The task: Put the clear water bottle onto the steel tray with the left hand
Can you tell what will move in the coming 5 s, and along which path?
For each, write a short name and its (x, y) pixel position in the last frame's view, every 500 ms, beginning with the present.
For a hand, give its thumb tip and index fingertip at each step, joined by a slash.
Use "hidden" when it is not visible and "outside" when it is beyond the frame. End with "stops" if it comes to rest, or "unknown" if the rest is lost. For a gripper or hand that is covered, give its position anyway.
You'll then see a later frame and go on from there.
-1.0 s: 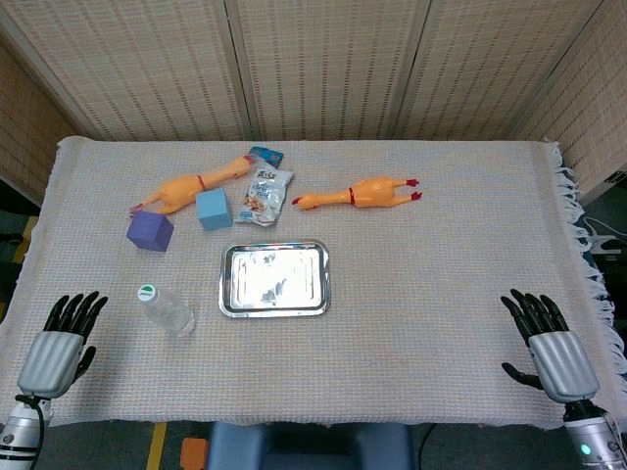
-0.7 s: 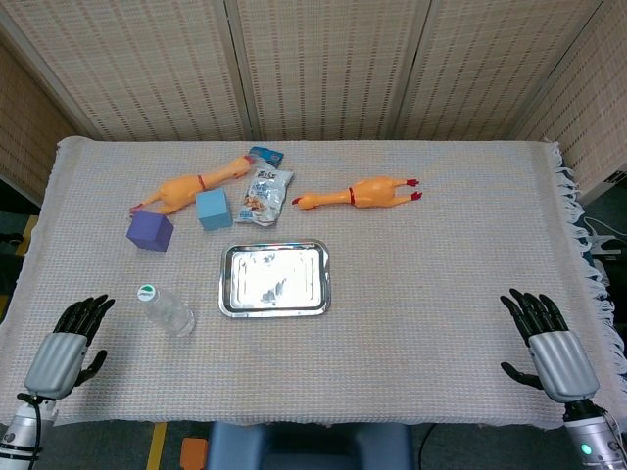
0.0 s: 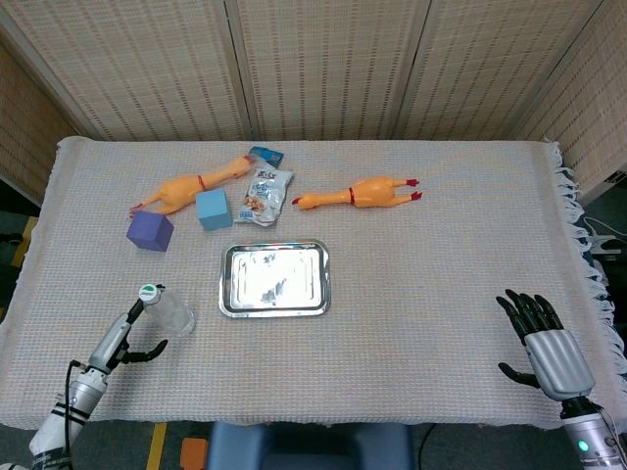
clear water bottle: (168, 311) (173, 307) (171, 308) (160, 299) (166, 287) (183, 287) (175, 298) (123, 273) (163, 283) (208, 274) (255, 270)
left robot hand: (167, 341)/(162, 286) (178, 328)/(176, 280) (176, 323)/(178, 289) (167, 312)/(168, 280) (174, 302)/(176, 269) (191, 303)/(195, 269) (180, 312)/(184, 280) (133, 286)/(130, 255) (170, 299)/(172, 266) (214, 289)/(216, 255) (260, 284)/(252, 245)
right robot hand: (499, 364)/(497, 298) (500, 365)/(498, 298) (500, 365)/(498, 298) (498, 366)/(495, 299) (496, 368)/(492, 301) (494, 370)/(489, 303) (494, 369)/(488, 303) (490, 373)/(483, 306) (493, 371)/(487, 304) (494, 373)/(488, 305) (498, 368)/(494, 301)

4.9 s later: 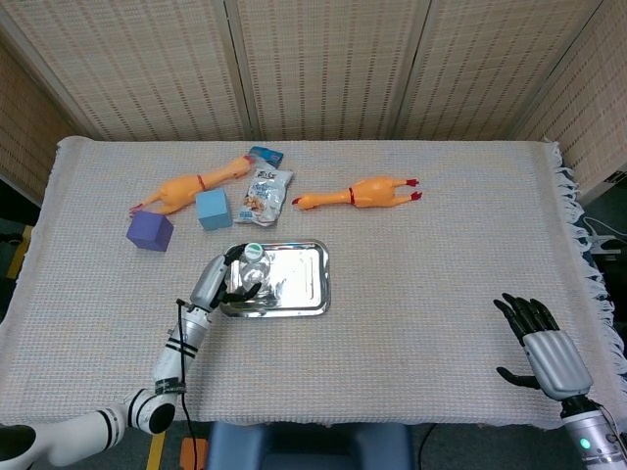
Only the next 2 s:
left robot hand: (260, 284)/(251, 246) (262, 284)/(258, 238) (262, 287)/(259, 236) (259, 290)/(257, 236) (208, 295)/(207, 241)

